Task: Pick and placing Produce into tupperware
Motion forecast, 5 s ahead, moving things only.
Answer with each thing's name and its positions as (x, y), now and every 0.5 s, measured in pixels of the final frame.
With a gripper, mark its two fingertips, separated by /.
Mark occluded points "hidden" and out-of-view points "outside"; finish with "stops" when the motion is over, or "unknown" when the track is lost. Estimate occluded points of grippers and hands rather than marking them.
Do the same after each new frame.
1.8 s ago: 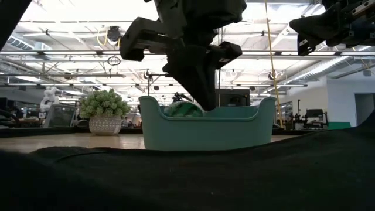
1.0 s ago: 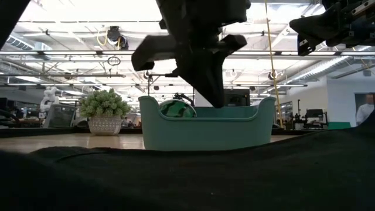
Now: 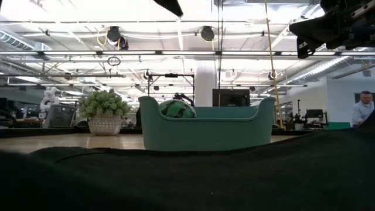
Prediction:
robot's left gripper: (182, 15)/(182, 15) outside outside outside (114, 27)/(114, 27) (100, 19)/(100, 19) (99, 42)/(99, 42) (100, 46)/(100, 46) stops

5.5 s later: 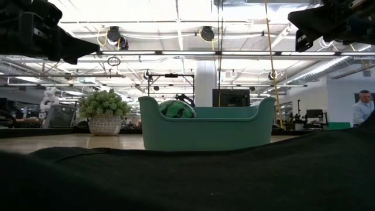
robot's left gripper: (100, 48)/(99, 48) (100, 45)/(100, 45) (100, 44)/(100, 44) (100, 44)/(99, 44) (100, 45)/(99, 44) (100, 50)/(99, 49) (100, 51)/(99, 50) (99, 53)/(99, 53) (99, 56)/(98, 55) stops
robot's right gripper: (288, 18)/(288, 18) (282, 6)/(282, 6) (271, 12)/(271, 12) (250, 2)/(250, 2) (220, 14)/(220, 14) (211, 29)/(211, 29) (211, 49)/(211, 49) (220, 74)/(220, 74) (220, 76)/(220, 76) (221, 68)/(219, 80) (219, 83)/(219, 94)

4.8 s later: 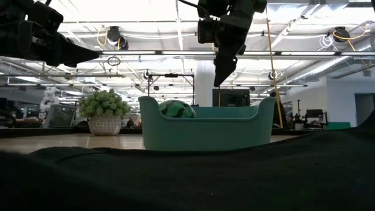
red toy apple: hidden hidden hidden hidden hidden hidden hidden hidden (224, 79) (223, 52) (222, 30)
robot's right gripper: (218, 73)/(217, 85) (225, 93)/(225, 102) (231, 109)/(227, 116) (230, 119)/(227, 124) (231, 127)/(227, 132) (229, 126)/(225, 131) (229, 127)/(226, 130) (229, 113)/(226, 118) (225, 75)/(223, 85) (224, 46)/(223, 58) (223, 21)/(222, 35)

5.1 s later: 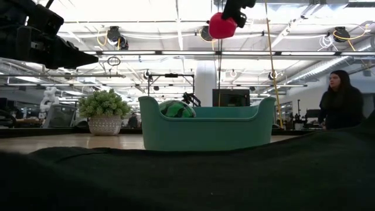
red toy apple: (222, 26) (220, 27) (219, 22) (219, 38) (221, 69) (223, 76) (224, 84) (220, 81) (216, 78) (221, 97) (226, 107)
robot's right gripper: (225, 19)/(224, 33) (226, 18)/(223, 34) (224, 14)/(218, 34) (226, 32)/(216, 50) (230, 64)/(216, 79) (238, 59)/(216, 74) (240, 85)/(212, 87) (235, 88)/(206, 86) (235, 86)/(205, 85) (236, 98)/(208, 99) (240, 110)/(212, 110)

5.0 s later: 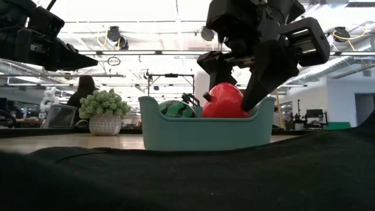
green toy watermelon: (176, 117) (176, 117) (182, 113) (184, 118) (186, 118) (188, 118) stops
red toy apple: (226, 107) (225, 109) (227, 115) (226, 117) (228, 119) (231, 122) stops
teal plastic bin: (207, 126) (207, 126) (214, 123) (217, 126) stops
robot's right gripper: (240, 110)/(212, 110) (240, 112)/(211, 110) (244, 120)/(215, 115) (242, 122)/(213, 117) (241, 123)/(210, 116) (235, 108)/(207, 102) (229, 84)/(203, 82) (218, 89)/(204, 86) (214, 90)/(213, 90) (222, 103)/(222, 103) (227, 104)/(227, 104)

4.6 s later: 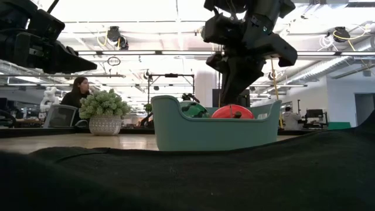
robot's right gripper: (224, 104)/(224, 104) (224, 104)/(224, 104) (229, 110)/(229, 110) (232, 110)/(232, 110) (235, 111)/(235, 111) (232, 109)/(232, 109) (228, 101)/(228, 101) (217, 49)/(217, 49) (243, 27)/(243, 27) (262, 26)/(262, 26) (270, 39)/(270, 39)

